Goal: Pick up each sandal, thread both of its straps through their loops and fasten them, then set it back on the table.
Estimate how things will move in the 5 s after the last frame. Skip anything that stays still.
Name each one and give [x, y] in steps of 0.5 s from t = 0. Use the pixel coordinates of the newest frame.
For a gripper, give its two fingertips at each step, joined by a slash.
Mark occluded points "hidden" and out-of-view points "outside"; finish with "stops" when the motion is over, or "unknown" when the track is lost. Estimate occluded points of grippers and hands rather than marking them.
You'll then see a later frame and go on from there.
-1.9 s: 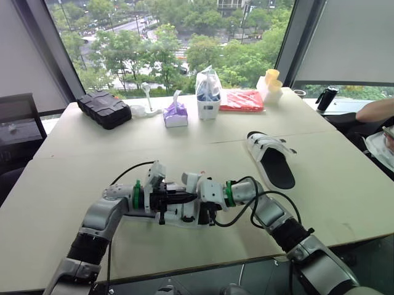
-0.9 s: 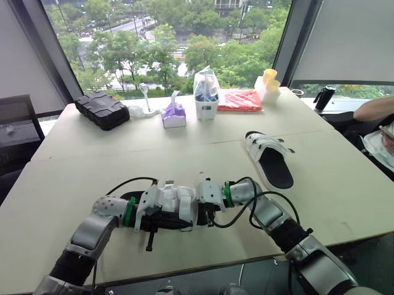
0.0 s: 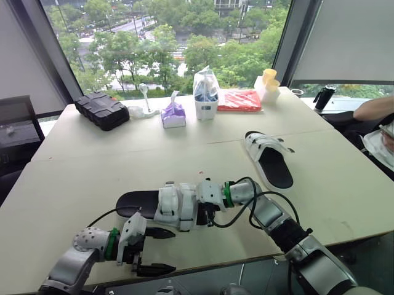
left gripper: [175, 235]/[176, 269] [181, 227]/[182, 261] [193, 221]/[195, 256] [191, 236]/[190, 240] [175, 265]/[174, 269] [180, 221]/[179, 224] [192, 190]/[192, 192] [195, 185]/[195, 187] [198, 185]/[198, 187] [195, 182]/[195, 184] [192, 177]/[192, 180]

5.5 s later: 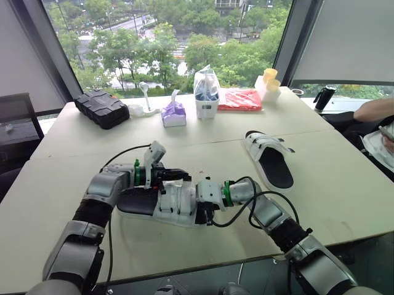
left gripper: [188, 173]/[188, 176] [189, 172]/[190, 175] [191, 171]/[191, 174] [193, 170]/[192, 173] [194, 164]/[193, 167] [192, 169]/[192, 172] [187, 169]/[193, 180] [181, 164]/[189, 183] [163, 162]/[171, 183] [159, 167]/[163, 190] [174, 170]/[171, 197]
right gripper: [177, 204]/[177, 206] [177, 204]/[177, 206] [177, 204]/[177, 206] [177, 204]/[177, 206] [178, 204]/[178, 206] [178, 204]/[178, 206] [179, 204]/[179, 207] [181, 204]/[181, 207] [193, 203]/[193, 205] [212, 191]/[212, 194] [224, 175]/[224, 178]

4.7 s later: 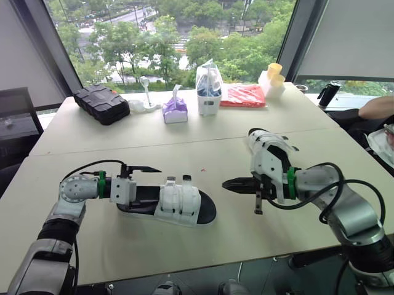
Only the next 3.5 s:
white sandal with black insole: [167, 204] [168, 204] [168, 199] [163, 175] [152, 160] stops
left gripper: [162, 171]/[162, 195] [178, 177]/[175, 196] [187, 185]/[184, 189] [178, 155]/[177, 159] [159, 136]/[161, 140] [152, 137]/[161, 143] [145, 139]/[161, 146] [140, 140]/[161, 147]
right gripper: [222, 184]/[222, 186] [226, 175]/[226, 177] [228, 174]/[228, 177] [227, 175]/[227, 178] stops

